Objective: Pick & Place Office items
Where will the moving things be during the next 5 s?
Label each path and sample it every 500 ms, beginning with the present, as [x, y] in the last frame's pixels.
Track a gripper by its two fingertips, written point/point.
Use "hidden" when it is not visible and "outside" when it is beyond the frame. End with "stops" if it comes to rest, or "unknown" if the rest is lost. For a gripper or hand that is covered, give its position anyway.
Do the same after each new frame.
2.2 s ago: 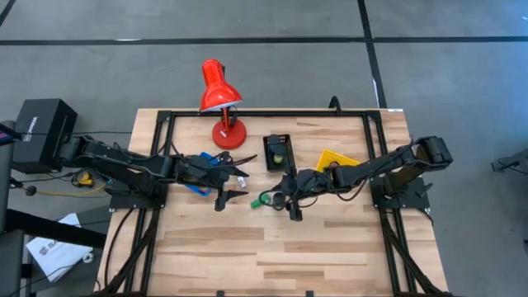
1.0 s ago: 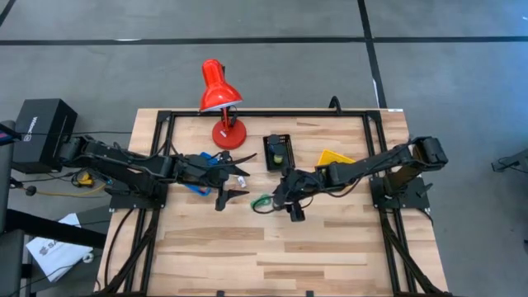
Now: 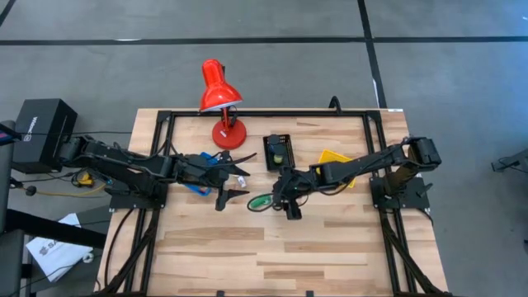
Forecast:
olive bottle with black cap: [278, 203] [278, 203] [278, 204] [278, 205] [278, 206] [285, 217] [299, 225] stops
robot's left gripper: [250, 176]/[249, 191] [250, 176]/[250, 191] [250, 175]/[250, 191] [250, 175]/[250, 191] [250, 175]/[250, 191] [250, 175]/[250, 191] [251, 175]/[250, 191] [251, 175]/[250, 191] [251, 175]/[250, 191] [253, 169]/[253, 185] [253, 163]/[254, 179]
robot's right gripper: [274, 206]/[272, 193] [275, 208]/[273, 195] [276, 208]/[274, 195] [274, 207]/[272, 196] [272, 205]/[270, 195] [274, 209]/[272, 202] [277, 212]/[275, 197] [294, 210]/[300, 198] [291, 216]/[300, 206] stops

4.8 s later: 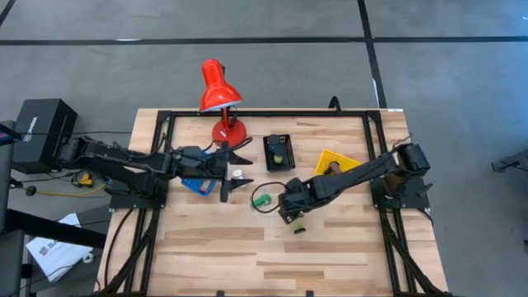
olive bottle with black cap: [298, 226] [303, 222] [302, 223] [301, 222] [301, 222] [300, 219] [300, 213] [299, 202] [297, 191] [295, 180] hidden
robot's right gripper: [291, 211]/[301, 203] [289, 214]/[299, 207] [289, 214]/[298, 205] [287, 211]/[296, 203] [286, 210]/[294, 203] [285, 210]/[292, 202] [283, 205]/[290, 196] [288, 197]/[295, 188] [288, 186]/[295, 177] [283, 172]/[289, 163] [282, 154]/[289, 145]

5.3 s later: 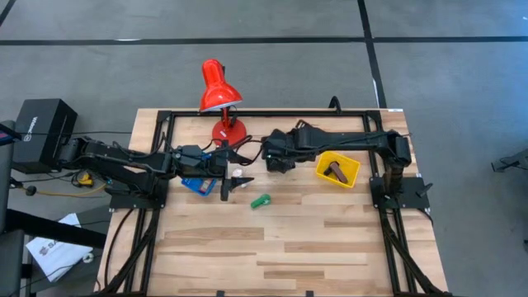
robot's left gripper: [253, 162]/[254, 178] [229, 148]/[232, 163] [197, 142]/[199, 157] stops
robot's right gripper: [285, 147]/[291, 138] [286, 144]/[292, 134] [277, 147]/[284, 138] [273, 150]/[282, 143] [276, 150]/[286, 145] [281, 154]/[291, 149] [279, 152]/[289, 147] [274, 152]/[283, 147] [275, 156]/[286, 150] [273, 154]/[284, 147] [288, 164]/[296, 156]

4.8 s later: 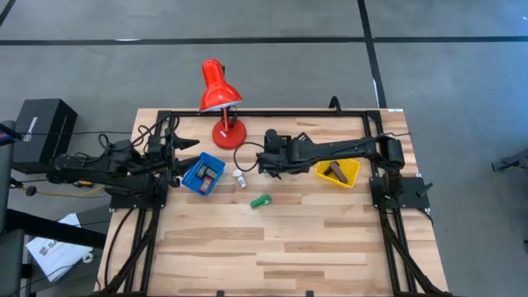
robot's left gripper: [201, 142]/[202, 157] [202, 143]/[204, 158] [209, 146]/[210, 160] [211, 145]/[212, 159] [211, 145]/[213, 159] [211, 145]/[213, 159] [211, 145]/[213, 159] [211, 145]/[213, 159] [211, 145]/[213, 159] [217, 147]/[219, 161] [216, 146]/[219, 161]
robot's right gripper: [280, 153]/[290, 145] [303, 178]/[304, 176] [313, 162]/[313, 162] [301, 176]/[301, 176] [291, 168]/[291, 168] [291, 165]/[291, 165] [288, 172]/[288, 172] [281, 154]/[281, 154] [274, 139]/[274, 139] [271, 133]/[271, 133] [273, 138]/[273, 138]

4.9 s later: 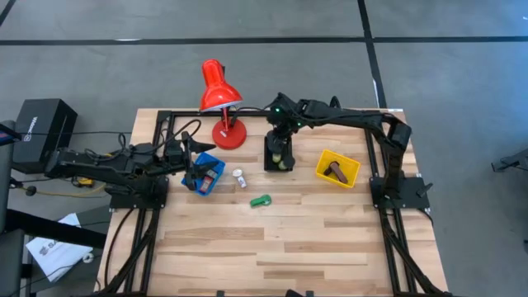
robot's right gripper: [273, 137]/[273, 137] [276, 138]/[276, 138] [277, 137]/[277, 137] [291, 152]/[291, 152] [299, 200]/[299, 200] [277, 215]/[276, 212] [260, 215]/[258, 206] [259, 203]/[257, 191] [266, 202]/[266, 198] [290, 212]/[290, 208] [318, 187]/[319, 184]

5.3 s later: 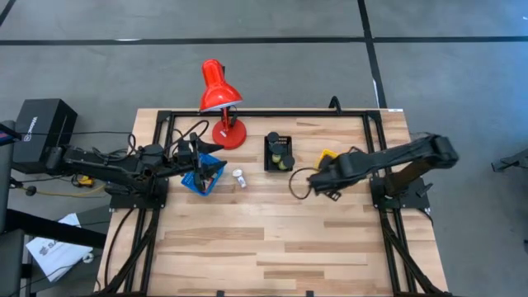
robot's left gripper: [225, 147]/[227, 161] [224, 146]/[227, 160] [224, 146]/[227, 160] [224, 146]/[227, 160] [224, 146]/[227, 160] [234, 153]/[237, 167] [250, 172]/[253, 184] [244, 180]/[243, 190] [247, 178]/[241, 188] [245, 181]/[240, 185] [251, 178]/[249, 182]
robot's right gripper: [340, 174]/[342, 171] [344, 171]/[347, 167] [346, 172]/[350, 165] [337, 172]/[341, 166] [325, 174]/[327, 168] [325, 181]/[326, 175] [312, 179]/[313, 172] [311, 182]/[311, 175] [308, 184]/[308, 177] [305, 185]/[305, 178] [290, 184]/[290, 177]

